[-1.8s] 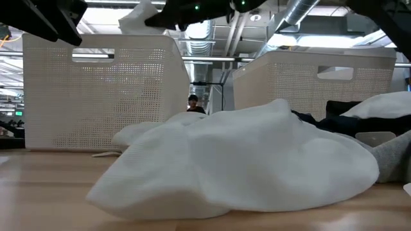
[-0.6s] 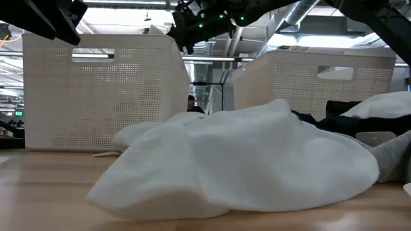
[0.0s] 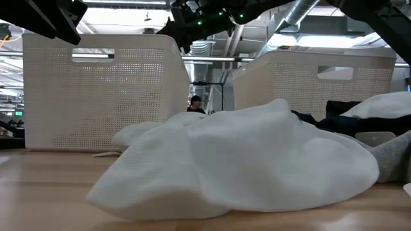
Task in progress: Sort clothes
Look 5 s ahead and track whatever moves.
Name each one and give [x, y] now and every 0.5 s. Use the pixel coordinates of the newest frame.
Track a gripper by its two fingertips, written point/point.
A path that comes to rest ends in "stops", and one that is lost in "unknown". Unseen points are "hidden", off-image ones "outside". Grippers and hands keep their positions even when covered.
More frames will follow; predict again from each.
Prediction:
white pants with tag: [167, 133] [167, 133] [167, 133] [167, 133] [167, 133] [167, 133] [167, 133] [169, 134] [170, 135] [170, 133] [170, 123]
robot's left gripper: [78, 40]/[56, 35] [76, 41]/[54, 36] [76, 35]/[52, 30] [98, 75]/[77, 78] [140, 103]/[127, 112] [158, 104]/[150, 113] [168, 111]/[162, 125] [171, 121]/[168, 133] [170, 126]/[169, 129] [168, 127]/[168, 127] [181, 95]/[181, 95]
robot's right gripper: [148, 39]/[153, 45] [151, 12]/[154, 20] outside outside outside outside outside outside outside outside outside

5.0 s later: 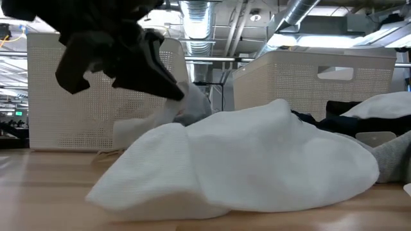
white pants with tag: [170, 123] [162, 115] [154, 107] [138, 97] [120, 86] [117, 74] [170, 62] [202, 49] [202, 40] [203, 38] [210, 39]
robot's left gripper: [181, 95]/[181, 95] [181, 72]/[181, 73] [172, 53]/[172, 53] [162, 40]/[162, 40] [158, 30]/[158, 30] outside outside outside outside outside outside
robot's right gripper: outside [264, 12]/[249, 33] [247, 35]/[244, 51] [203, 72]/[211, 68] [194, 83]/[204, 76] [189, 83]/[198, 78] [193, 77]/[200, 71] [194, 45]/[208, 33] outside outside outside

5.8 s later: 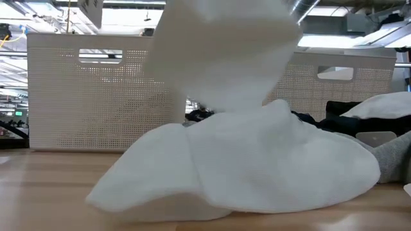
white pants with tag: [222, 42] [200, 30] [179, 18] [172, 14] [169, 11] [170, 15] [157, 26] [150, 38] [146, 50] [143, 60] [144, 63]
robot's left gripper: outside outside outside outside outside [43, 6]/[22, 4] [58, 17]/[33, 16] [63, 43]/[37, 45] [67, 38]/[38, 37] [76, 34]/[47, 32] [88, 34]/[61, 32]
robot's right gripper: outside outside outside outside outside outside outside outside [156, 11]/[156, 11] [137, 44]/[137, 45] [136, 50]/[136, 51]

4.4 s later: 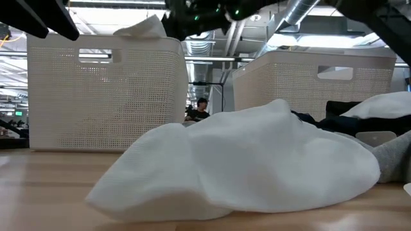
white pants with tag: [143, 59] [143, 62] [144, 64] [143, 65] [141, 67] [137, 72] [132, 76] stops
robot's left gripper: [75, 35]/[46, 34] [86, 34]/[59, 33] [89, 34]/[60, 31] [87, 34]/[58, 30] [90, 26]/[59, 21] [95, 27]/[67, 22] [97, 27]/[68, 21] [96, 27]/[66, 21] [91, 8]/outside [109, 33]/[72, 24] [152, 60]/[123, 57]
robot's right gripper: [140, 35]/[140, 35] [135, 49]/[136, 50] [142, 58]/[143, 62] [156, 32]/[156, 41] [162, 21]/[159, 29] [147, 46]/[147, 49] [141, 50]/[141, 50] [150, 29]/[150, 30] outside outside outside

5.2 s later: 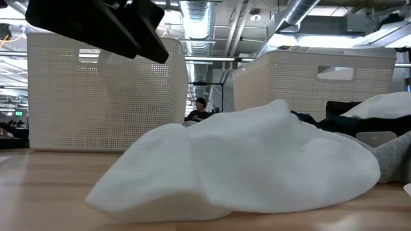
teal sock: hidden hidden hidden hidden hidden hidden hidden hidden [202, 142] [210, 122] [220, 101]
robot's left gripper: [162, 58]/[134, 54] [172, 57]/[145, 51] [173, 58]/[146, 52] [171, 56]/[142, 49] [177, 110]/[150, 113] [198, 123]/[181, 130] [195, 159]/[178, 170] [194, 160]/[193, 160] [195, 138]/[194, 138] [201, 75]/[200, 75] [205, 44]/[205, 44]
robot's right gripper: outside outside outside outside outside outside outside outside outside outside outside/[367, 31]

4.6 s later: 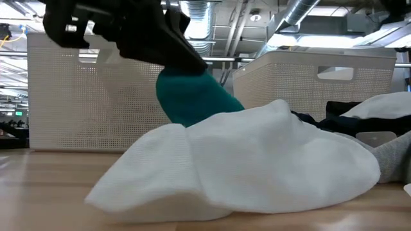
teal sock: [212, 117] [222, 98] [225, 89] [228, 80] [229, 63] [216, 50] [198, 49] [215, 35] [218, 27] [218, 22] hidden
robot's left gripper: [201, 67]/[201, 67] [208, 32]/[208, 32] [216, 10]/[215, 10] [217, 7]/[217, 7] outside outside outside outside outside outside outside
robot's right gripper: outside [398, 12]/[344, 43] [300, 54]/[284, 63] [272, 54]/[263, 62] [263, 43]/[256, 52] [235, 13]/[231, 24] outside outside/[217, 9] [215, 9]/[214, 9] outside outside

